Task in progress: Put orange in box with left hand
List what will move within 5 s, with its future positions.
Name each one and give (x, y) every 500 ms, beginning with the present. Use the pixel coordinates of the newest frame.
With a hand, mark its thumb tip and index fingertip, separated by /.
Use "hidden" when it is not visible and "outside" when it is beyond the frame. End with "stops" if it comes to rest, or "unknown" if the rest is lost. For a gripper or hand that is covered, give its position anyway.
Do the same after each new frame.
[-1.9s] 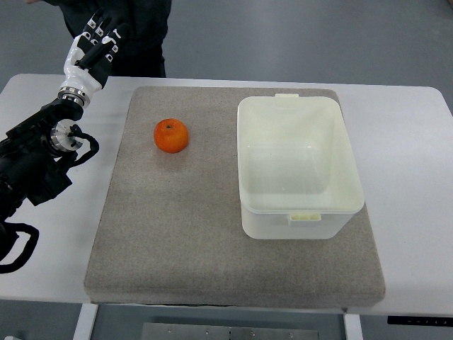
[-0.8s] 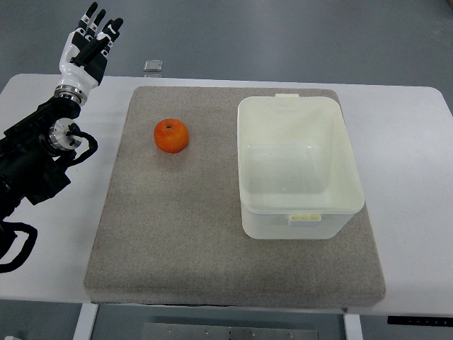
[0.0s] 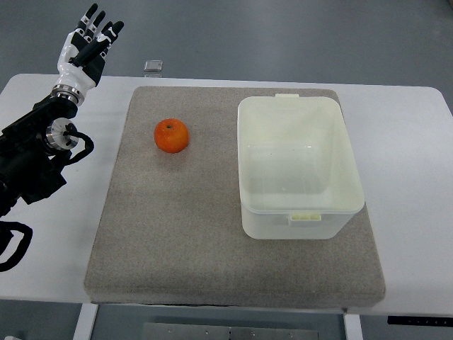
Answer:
left robot hand: (122, 23)/(96, 5) (135, 28)/(109, 6) (150, 34)/(127, 4) (159, 71)/(159, 27) (150, 127)/(183, 80) (145, 143)/(188, 106) (153, 149)/(195, 115) (155, 153)/(197, 121) (155, 155)/(196, 126) (156, 157)/(194, 130) (161, 158)/(190, 139)

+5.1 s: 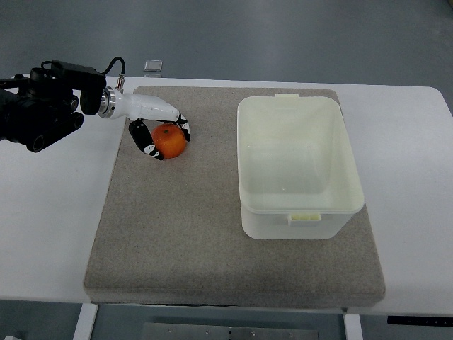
orange: (168, 141) (173, 133) (167, 113) (194, 106) (229, 102) (263, 98) (294, 132) (296, 155) (296, 165) (304, 166) (308, 152)
left robot hand: (162, 159)/(189, 140) (168, 151)/(195, 131) (165, 132)/(188, 108) (191, 127)/(217, 102) (222, 125)/(253, 100) (254, 123)/(290, 98) (281, 154)/(321, 136) (281, 176)/(321, 162) (276, 181)/(324, 163) (274, 175)/(338, 146) (258, 122)/(315, 77)

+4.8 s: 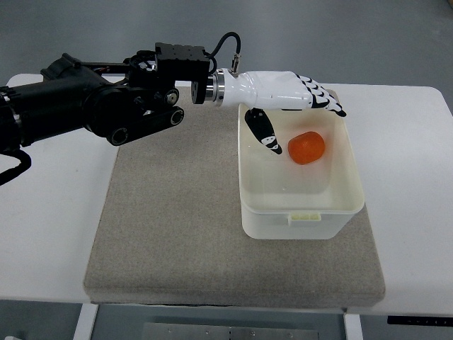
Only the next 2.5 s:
orange: (306, 148) (310, 157) (304, 154) stops
left robot hand: (280, 153)/(345, 115) (229, 81)/(274, 26) (177, 67)/(187, 4) (155, 54)/(150, 11) (133, 42)/(113, 18) (120, 34)/(91, 22)

